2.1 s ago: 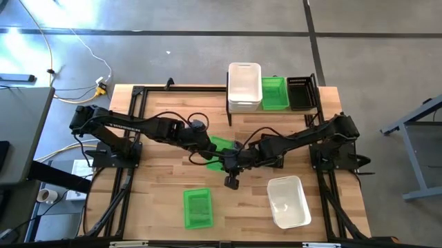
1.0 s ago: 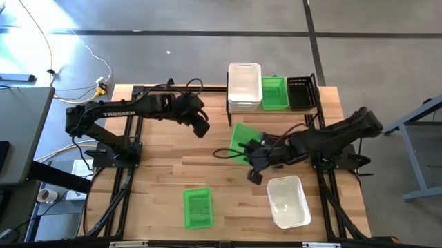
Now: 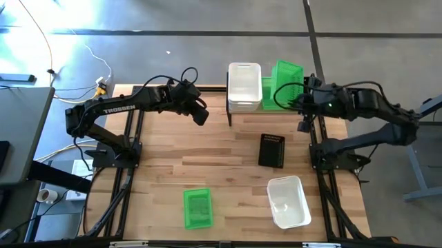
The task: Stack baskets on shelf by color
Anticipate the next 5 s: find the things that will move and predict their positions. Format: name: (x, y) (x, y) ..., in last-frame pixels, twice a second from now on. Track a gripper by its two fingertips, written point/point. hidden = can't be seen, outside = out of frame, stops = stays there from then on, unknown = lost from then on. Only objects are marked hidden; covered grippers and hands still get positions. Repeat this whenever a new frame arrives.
green plastic basket: (287, 83) (282, 82) (277, 86) (274, 90) stops
robot's right gripper: (288, 103)/(288, 103) (287, 100)/(287, 100) (281, 100)/(281, 100) (279, 102)/(279, 102) (279, 102)/(279, 101) (282, 103)/(283, 98) (283, 108)/(285, 104) (286, 124)/(290, 123) (282, 142)/(286, 138) (275, 159)/(277, 152) (269, 169)/(269, 162)

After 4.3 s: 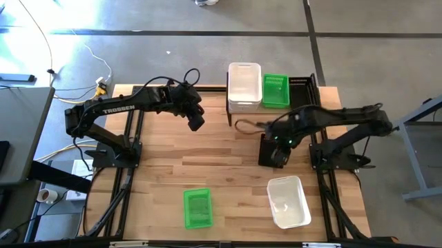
black plastic basket: (271, 150) (271, 150) (271, 150) (272, 150) (274, 151) (270, 148) (269, 136) (286, 102) (303, 79) (306, 79) (306, 85)
robot's right gripper: (278, 153)/(281, 146) (270, 166)/(272, 159) (268, 170)/(269, 163) (268, 170)/(270, 163) (266, 169)/(266, 168) (264, 167)/(264, 167) (269, 145)/(269, 145) (290, 122)/(290, 122) (300, 100)/(300, 100) (304, 100)/(304, 100) (308, 103)/(308, 103)

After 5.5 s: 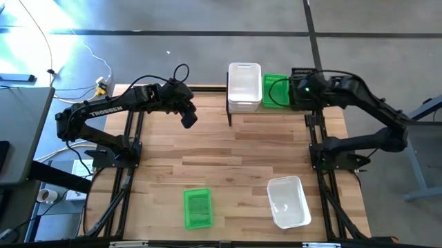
robot's left gripper: (192, 103)/(195, 108) (192, 103)/(195, 108) (192, 103)/(195, 108) (192, 103)/(195, 108) (192, 103)/(195, 108) (193, 106)/(196, 111) (188, 130)/(191, 136) (178, 154)/(182, 158) (174, 172)/(180, 174) (181, 191)/(187, 192) (184, 200)/(190, 200)
robot's right gripper: (307, 102)/(307, 102) (305, 102)/(305, 102) (305, 102)/(305, 102) (305, 103)/(305, 100) (304, 100)/(305, 95) (302, 100)/(303, 96) (290, 110)/(294, 107) (273, 123)/(276, 121) (268, 136)/(271, 132) (267, 139)/(268, 135) (268, 141)/(270, 137)

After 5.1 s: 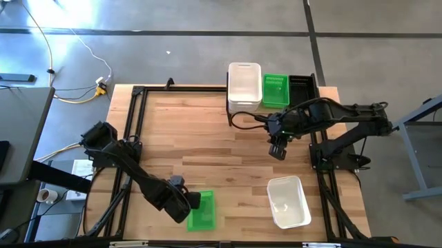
green plastic basket: (201, 210) (201, 210) (220, 189) (233, 166) (232, 160) (232, 160) (234, 161) (235, 161) (245, 154) (258, 147) (270, 143)
robot's left gripper: (184, 200)/(190, 201) (189, 201)/(192, 201) (211, 178)/(211, 178) (225, 153)/(225, 153) (222, 149)/(222, 149) (222, 150)/(222, 150) (221, 149)/(222, 149) (220, 146)/(224, 147) (218, 130)/(222, 133) (212, 109)/(216, 113) (203, 96)/(206, 100)
robot's right gripper: (268, 141)/(270, 137) (268, 142)/(270, 138) (264, 162)/(264, 156) (250, 178)/(248, 172) (241, 185)/(238, 177) (237, 184)/(235, 176) (238, 179)/(238, 178) (242, 177)/(242, 177) (248, 170)/(248, 169) (257, 161)/(257, 161) (270, 156)/(270, 156)

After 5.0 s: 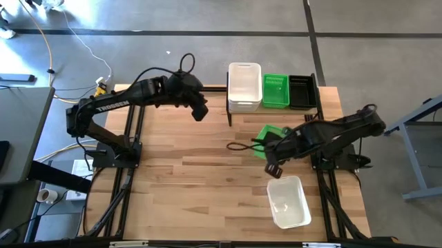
green plastic basket: (270, 143) (285, 107) (288, 89) (284, 83) (280, 83) (277, 85) (276, 87) stops
robot's left gripper: (203, 96)/(206, 100) (202, 93)/(206, 98) (205, 85)/(209, 89) (206, 82)/(210, 86) (206, 83)/(210, 86) (206, 83)/(210, 86) (206, 83)/(210, 86) (206, 83)/(210, 86) (206, 83)/(210, 87) (205, 111)/(208, 115) (206, 127)/(209, 133)
robot's right gripper: (270, 156)/(270, 156) (285, 130)/(285, 130) (297, 101)/(297, 101) (288, 101)/(288, 101) (284, 98)/(284, 98) (281, 99)/(281, 99) (282, 99)/(282, 98) (285, 99)/(285, 94) (288, 113)/(289, 109) (287, 141)/(288, 137) (292, 170)/(294, 165)

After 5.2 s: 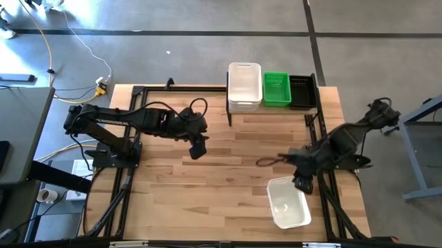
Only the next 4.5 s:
white plastic basket: (289, 202) (289, 202) (289, 202) (289, 202) (289, 202) (289, 203) (286, 202) (275, 185) (256, 158) (241, 109)
robot's left gripper: (207, 131)/(209, 136) (207, 134)/(209, 139) (207, 134)/(209, 139) (207, 134)/(209, 139) (207, 134)/(209, 139) (207, 134)/(209, 139) (207, 134)/(209, 139) (205, 125)/(208, 130) (202, 112)/(206, 116) (200, 105)/(203, 109)
robot's right gripper: (293, 181)/(294, 177) (294, 208)/(294, 202) (298, 225)/(297, 217) (296, 233)/(295, 224) (294, 231)/(293, 222) (296, 228)/(296, 228) (288, 231)/(288, 231) (280, 214)/(280, 214) (260, 187)/(260, 187) (244, 135)/(244, 135)

